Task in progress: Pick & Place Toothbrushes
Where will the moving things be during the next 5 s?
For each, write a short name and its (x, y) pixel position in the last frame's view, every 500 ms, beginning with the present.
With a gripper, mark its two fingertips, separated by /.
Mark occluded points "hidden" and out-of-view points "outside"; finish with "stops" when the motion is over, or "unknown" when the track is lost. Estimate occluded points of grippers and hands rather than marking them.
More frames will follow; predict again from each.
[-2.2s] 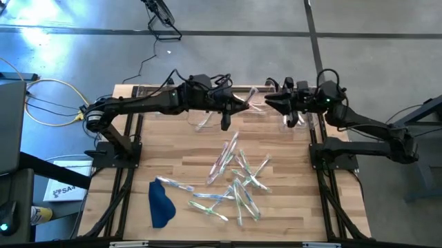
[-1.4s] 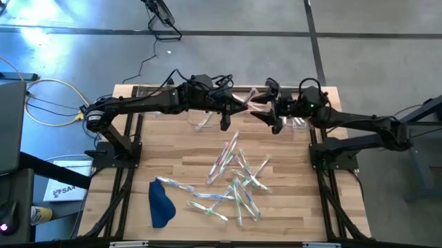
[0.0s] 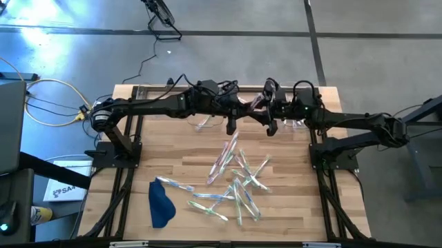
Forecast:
wrapped purple toothbrush: (254, 105) (255, 104) (256, 104) (261, 102) (274, 98) (290, 93) (291, 96) (289, 102) (288, 107) stops
robot's left gripper: (254, 111)/(254, 112) (254, 112)/(254, 113) (254, 112)/(254, 114) (252, 106)/(252, 115) (246, 98)/(246, 107) (246, 99)/(245, 108) (245, 100)/(245, 109) stops
robot's right gripper: (245, 111)/(245, 105) (248, 106)/(248, 105) (248, 106)/(248, 105) (253, 102)/(253, 102) (269, 98)/(269, 98) (287, 92)/(288, 92) (289, 91)/(290, 91) (287, 96)/(287, 96) (287, 102)/(290, 101) (287, 96)/(292, 95) (281, 90)/(283, 89)

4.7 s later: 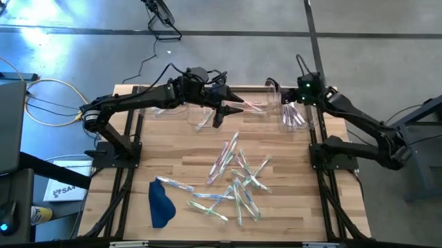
robot's left gripper: (244, 102)/(243, 111) (244, 102)/(243, 111) (244, 101)/(244, 110) (247, 102)/(246, 111) (242, 113)/(242, 117) (235, 119)/(234, 123) (215, 141)/(215, 144) (200, 156)/(199, 158) (188, 165)/(186, 167) (187, 167)/(187, 167) (178, 169)/(178, 169)
robot's right gripper: (285, 92)/(289, 91) (276, 93)/(277, 92) (270, 100)/(271, 100) (265, 103)/(266, 102) (261, 109)/(261, 108) (260, 114)/(260, 113) (260, 116)/(260, 114) (255, 118)/(256, 117) (255, 123)/(255, 122) (254, 128)/(254, 126) (254, 127)/(254, 126)

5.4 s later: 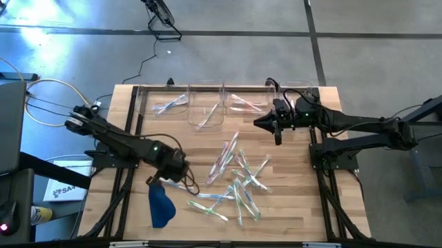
robot's left gripper: (171, 174)/(171, 174) (183, 181)/(182, 182) (183, 181)/(177, 187) (182, 182)/(177, 188) (183, 184)/(178, 190) (184, 182)/(180, 188) (183, 183)/(181, 187) (182, 185)/(182, 186) stops

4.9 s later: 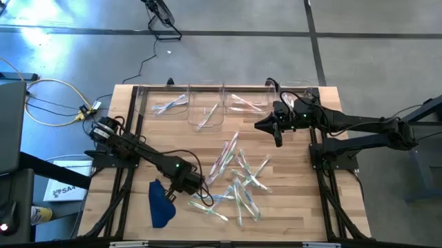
wrapped blue toothbrush: (178, 182) (186, 177) (193, 163) hidden (187, 111) (175, 103) (164, 94) (164, 99) (165, 99) (166, 102) (168, 109)
robot's left gripper: (181, 188)/(181, 188) (185, 184)/(185, 184) (196, 176)/(196, 176) (204, 141)/(204, 141) (189, 113)/(189, 113) (174, 91)/(174, 91) (171, 93)/(171, 93) (170, 96)/(170, 96) (172, 97)/(172, 97) (172, 99)/(172, 99) (171, 102)/(171, 103)

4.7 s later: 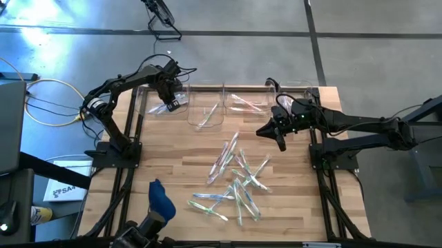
wrapped blue toothbrush: (166, 104) (168, 112) stops
robot's left gripper: (171, 102)/(171, 102) (171, 100)/(172, 103) (174, 98)/(175, 101) (189, 100)/(189, 105) (209, 137)/(208, 142) (211, 155)/(209, 161) (213, 157)/(212, 163) (217, 183)/(215, 188) (210, 203)/(208, 208) (205, 201)/(202, 206) (208, 204)/(204, 208)
robot's right gripper: (256, 134)/(256, 132) (256, 134)/(256, 132) (256, 134)/(256, 132) (256, 134)/(256, 132) (256, 134)/(256, 132) (256, 133)/(255, 131) (256, 133)/(256, 132) (262, 158)/(261, 156) (260, 156)/(260, 154) stops

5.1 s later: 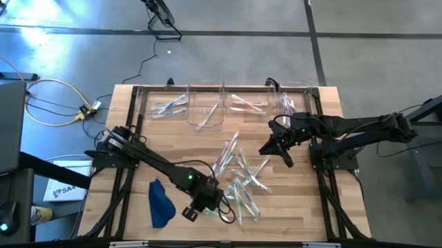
wrapped green toothbrush: (208, 211) (208, 211) (208, 211) (208, 211) (208, 211) (208, 211) (208, 211) (207, 211) (208, 209) (214, 190) (216, 160)
robot's left gripper: (206, 204)/(203, 208) (204, 205)/(201, 209) (206, 206)/(203, 210) (207, 209)/(204, 213) (207, 209)/(204, 213) (207, 209)/(204, 213) (207, 209)/(204, 213) (205, 211)/(204, 212) (204, 211)/(204, 211) (211, 198)/(211, 198) (221, 153)/(221, 153)

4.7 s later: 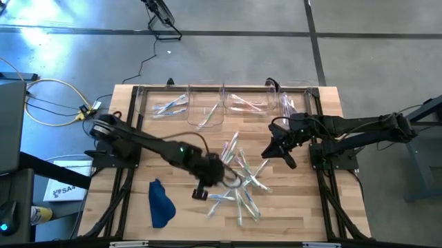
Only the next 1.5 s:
wrapped green toothbrush: (217, 179) (216, 147) (214, 114) (213, 94)
robot's left gripper: (216, 185)/(216, 185) (223, 127)/(223, 127) (206, 93)/(206, 94) (211, 100)/(211, 100)

